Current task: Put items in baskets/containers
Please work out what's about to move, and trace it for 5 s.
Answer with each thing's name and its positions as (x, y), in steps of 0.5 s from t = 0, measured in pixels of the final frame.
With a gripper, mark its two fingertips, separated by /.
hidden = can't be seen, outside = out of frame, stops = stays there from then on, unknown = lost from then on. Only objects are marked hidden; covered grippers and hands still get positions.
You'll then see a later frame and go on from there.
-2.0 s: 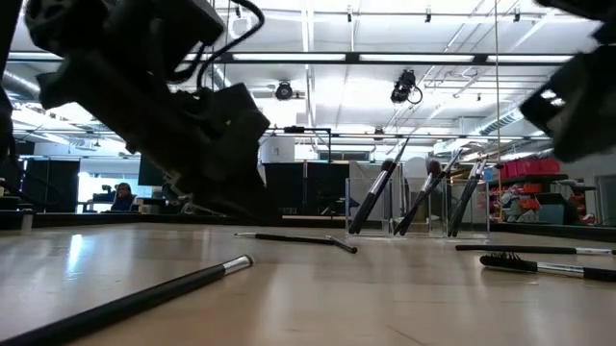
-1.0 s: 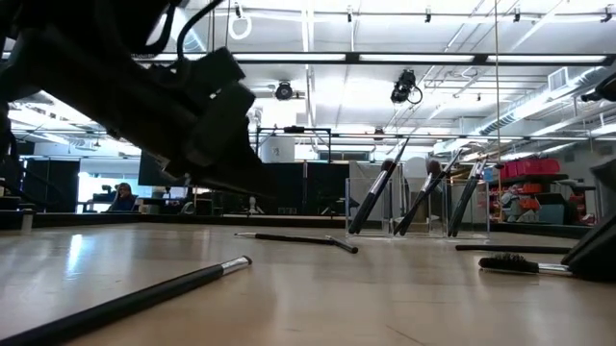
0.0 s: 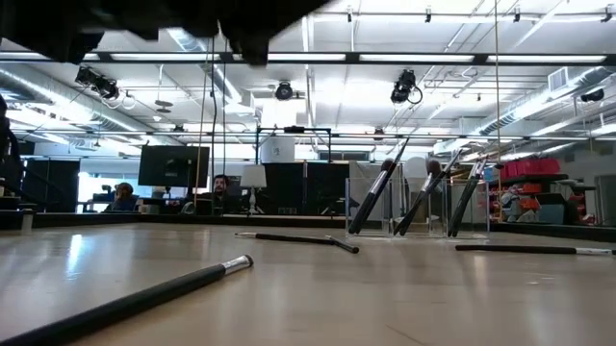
black eyebrow comb brush: hidden hidden hidden hidden (440, 15) (418, 31) (426, 83) (421, 156) (419, 180) (422, 193) (422, 193)
robot's left gripper: outside outside outside outside outside outside (427, 52)/(428, 52) (430, 113)/(431, 112) (424, 143)/(427, 141) (386, 77)/(395, 63) (281, 84)/(283, 72)
robot's right gripper: outside outside outside outside outside outside/(613, 30) outside outside outside outside (595, 102)/(578, 118)

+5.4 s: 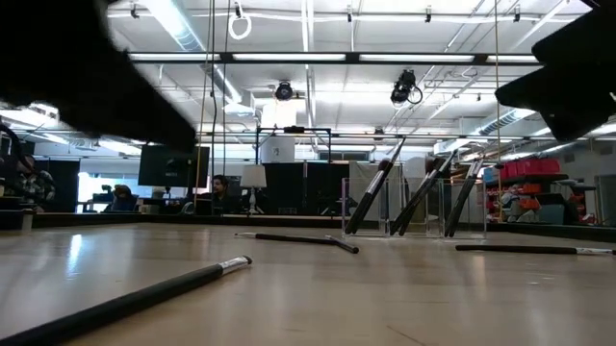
black round-tipped makeup brush: (120, 308) (120, 308) (120, 308) (127, 280) (121, 270) (152, 233) (212, 169) (272, 106) (348, 12) hidden hidden
robot's left gripper: (196, 141)/(193, 131) (235, 231)/(231, 245) (197, 218)/(210, 232) (149, 275)/(155, 291) (135, 309)/(137, 320) (145, 306)/(147, 314) (143, 282)/(144, 284) (276, 136)/(278, 136) outside outside outside
robot's right gripper: (540, 55)/(503, 96) (593, 52)/(535, 97) (609, 34)/(547, 85) (609, 34)/(547, 84) outside/(554, 85) outside/(563, 80) outside/(589, 73) (508, 114)/(481, 143) outside/(415, 32) outside/(443, 2) outside

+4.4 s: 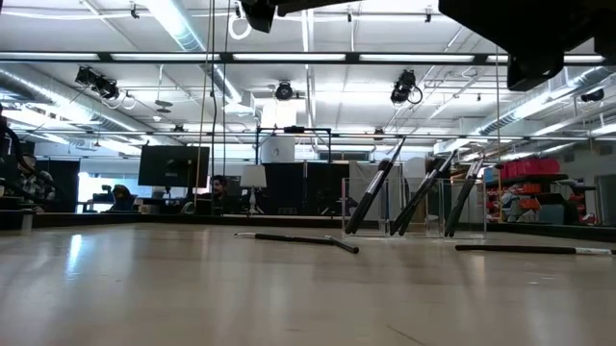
black round-tipped makeup brush: hidden hidden (462, 10) (442, 72) (421, 142) (417, 179) (420, 187) (420, 187) (420, 187) hidden hidden
robot's left gripper: outside outside (386, 13)/outside (266, 12)/outside (249, 44)/(262, 29) (251, 45)/(265, 31) (253, 46)/(269, 30) (258, 53)/(277, 39) stops
robot's right gripper: outside/(443, 6) outside outside (475, 66)/(475, 66) (426, 129)/(427, 130) (421, 156)/(424, 160) (415, 101)/(419, 110) (518, 47)/(510, 52) (396, 196)/(399, 201) (339, 237)/(356, 237) (369, 271)/(372, 269)

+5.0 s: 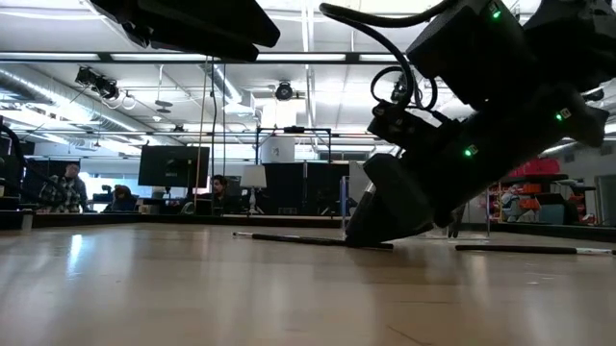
thin black makeup brush: (346, 243) (383, 246) hidden hidden hidden hidden (363, 59) (352, 128) (360, 163) (371, 182) (373, 185)
black small-tipped makeup brush: (283, 238) (243, 242) (207, 245) (177, 250) (148, 254) (116, 258) (84, 263) (59, 269) (42, 274) (40, 275) (45, 274)
robot's left gripper: (257, 55)/(276, 40) (250, 57)/(266, 42) (260, 82)/(261, 58) outside outside outside (373, 39)/(374, 38) (370, 99)/(371, 98) (376, 141)/(377, 141) (364, 122)/(374, 124) (250, 71)/(245, 69)
robot's right gripper: (369, 271)/(372, 269) (410, 253)/(410, 252) (445, 20)/(445, 21) outside outside outside (563, 9)/(539, 40) (564, 51)/(543, 71) (562, 44)/(541, 65) (556, 40)/(537, 61) (540, 81)/(523, 101)

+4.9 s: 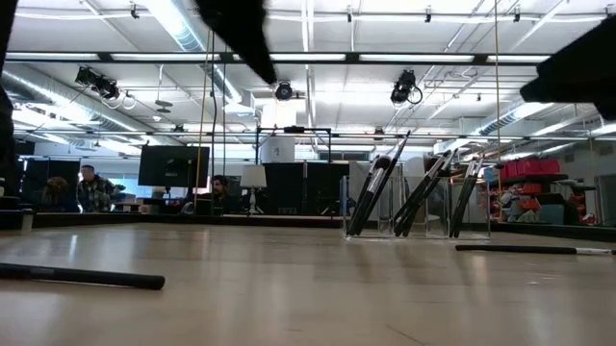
black small-tipped makeup brush: (44, 274) (50, 272) (56, 271) (62, 269) (188, 207) (314, 145) (441, 84) hidden hidden hidden hidden
robot's left gripper: (278, 84)/(278, 84) (51, 115)/outside (7, 242)/outside outside (119, 256)/(117, 256) (347, 119)/(348, 115) (374, 88)/(376, 82) (351, 34)/outside outside outside outside
robot's right gripper: (543, 71)/(527, 91) (518, 80)/(502, 98) (477, 62)/(459, 86) (463, 44)/(447, 70) (474, 27)/(446, 64) (442, 110)/(411, 118) (421, 90)/(418, 92) (484, 54)/(482, 57) outside outside outside

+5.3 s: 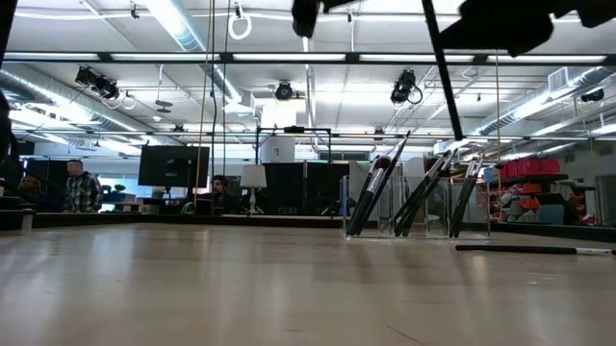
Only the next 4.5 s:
black small-tipped makeup brush: (435, 38) (433, 67) (439, 106) (418, 132) (413, 139) (414, 138) (408, 166) (404, 196) stops
robot's left gripper: outside outside outside (307, 23)/(322, 10) (306, 18)/(320, 5) (307, 19)/(321, 3) (308, 19)/(321, 3) (308, 20)/(321, 3) (315, 33)/(327, 16) (327, 63)/(341, 50)
robot's right gripper: (464, 15)/(444, 41) (418, 24)/(413, 38) (430, 79)/(430, 79) (417, 110)/(418, 111) (405, 136)/(414, 141) (413, 111)/(426, 121) (404, 126)/(421, 145) (423, 69)/(428, 89) (598, 186)/(572, 192) (588, 253)/(569, 254)

